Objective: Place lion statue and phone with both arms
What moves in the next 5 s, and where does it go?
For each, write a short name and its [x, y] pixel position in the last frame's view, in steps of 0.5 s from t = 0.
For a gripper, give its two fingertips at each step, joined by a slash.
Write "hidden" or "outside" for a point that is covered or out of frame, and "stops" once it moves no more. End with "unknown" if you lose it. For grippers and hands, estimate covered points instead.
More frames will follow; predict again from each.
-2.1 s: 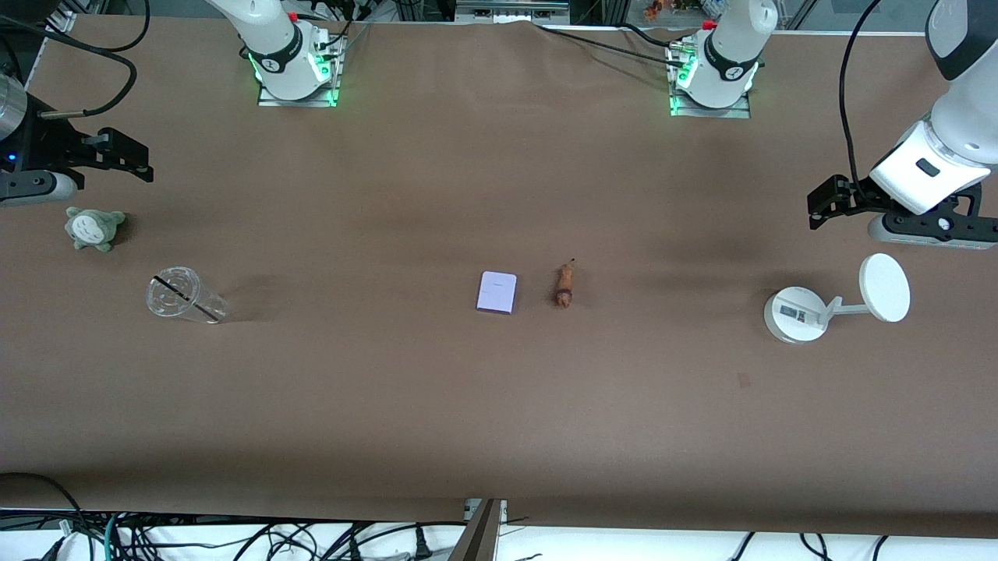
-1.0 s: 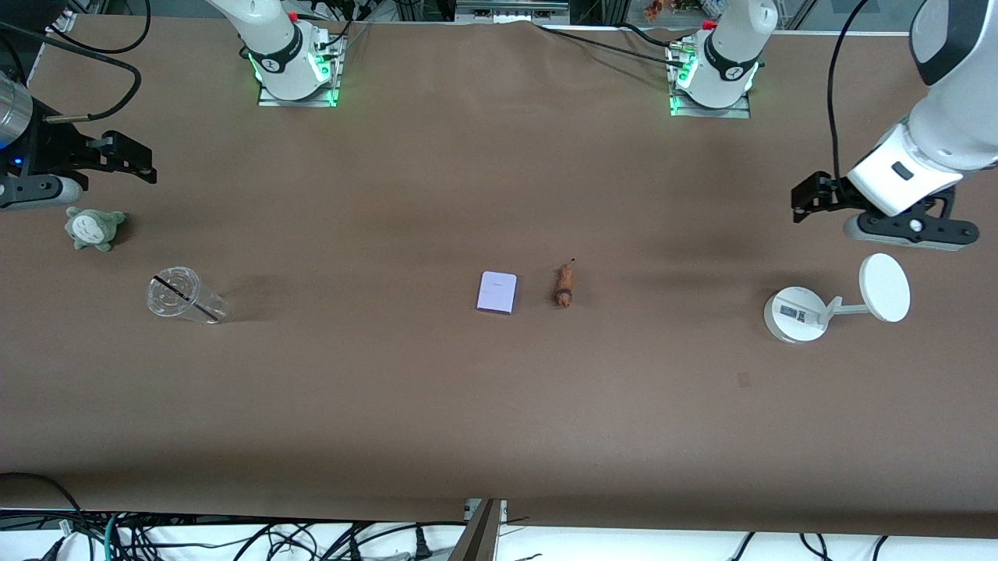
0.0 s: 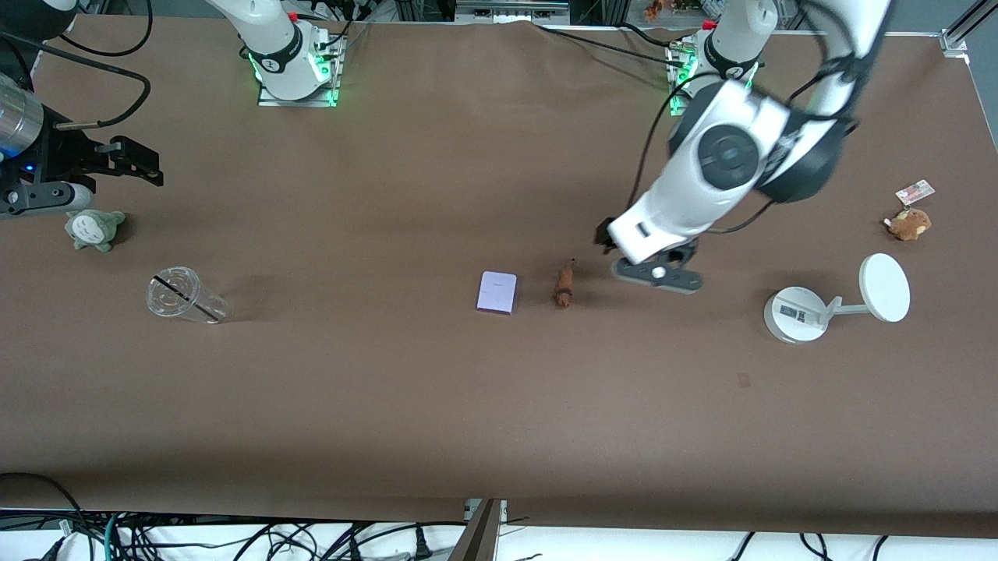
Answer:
brown lion statue: [564, 285] [564, 285] [564, 285] [564, 285] hidden hidden hidden hidden hidden [726, 311] [727, 312]
robot's left gripper: [607, 249]/[656, 259] [555, 276]/[598, 287] [546, 287]/[585, 297] [554, 294]/[572, 299] [569, 295]/[585, 298] [652, 306]/[670, 309] [716, 315]/[734, 316] [725, 316]/[741, 316] [730, 315]/[746, 316] [720, 314]/[740, 316] [724, 316]/[770, 320]
robot's right gripper: [96, 187]/[158, 180] [97, 187]/[159, 180] [97, 187]/[158, 180] [100, 189]/[161, 182] [103, 190]/[164, 184] [142, 190]/[201, 183] [227, 199]/[285, 198] [316, 213]/[370, 218] [401, 251]/[450, 258] [456, 266]/[501, 270] [465, 274]/[507, 277]

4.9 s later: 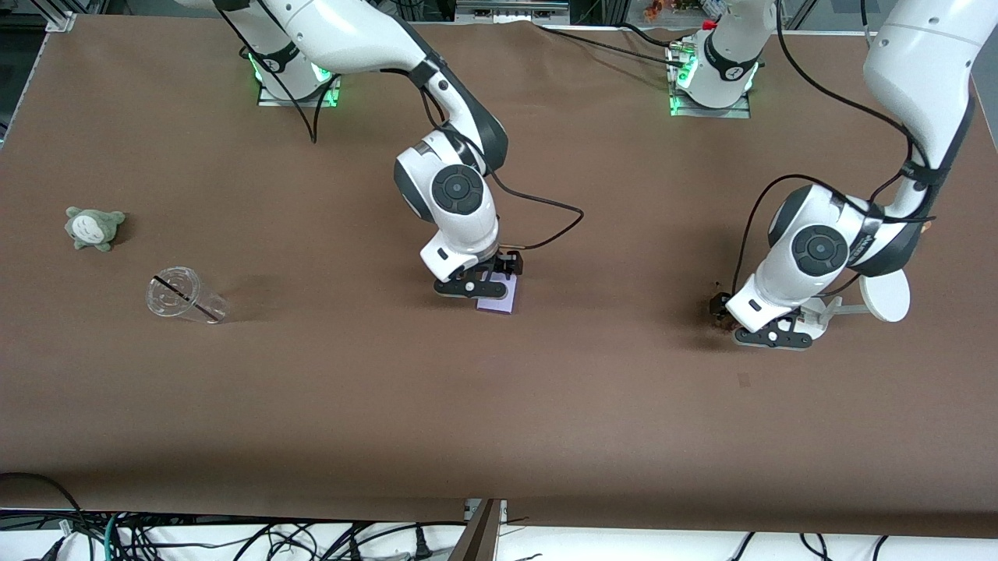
lavender folded phone: [497, 291] [497, 291] [497, 291] [497, 292] [477, 295] [409, 296] [311, 290] [258, 296] [258, 306] [266, 313] [267, 316]
robot's left gripper: [720, 316]/[763, 319] [747, 305]/[801, 307] [794, 281]/[854, 284] [821, 260]/[884, 263] [835, 246]/[901, 248] [826, 226]/[888, 227] stops
robot's right gripper: [463, 273]/[505, 276] [472, 281]/[512, 283] [474, 286]/[514, 288] [479, 287]/[514, 288] [468, 294]/[503, 293] [389, 297]/[429, 295] [272, 282]/[314, 277] [229, 292]/[268, 287] [244, 302]/[278, 296] [245, 309]/[279, 303] [249, 315]/[284, 310]

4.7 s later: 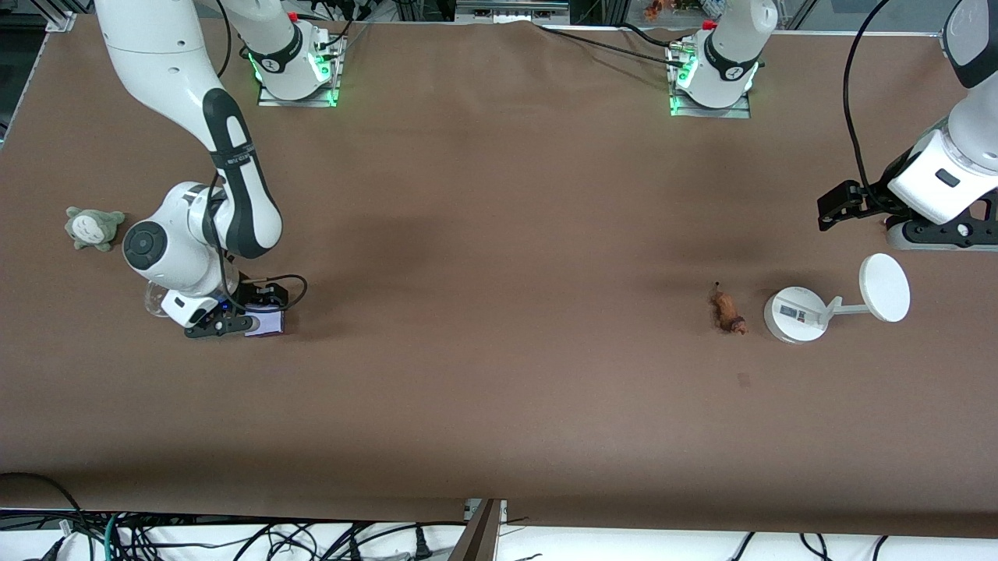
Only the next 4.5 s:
robot's right gripper: [246, 311]/[280, 306] [246, 319]/[285, 313] [252, 310]/[292, 302] [194, 268]/[244, 260] [121, 217]/[179, 209] [120, 213]/[178, 204] [113, 210]/[172, 202] [100, 188]/[164, 179] [87, 167]/[149, 161] [96, 171]/[158, 164]

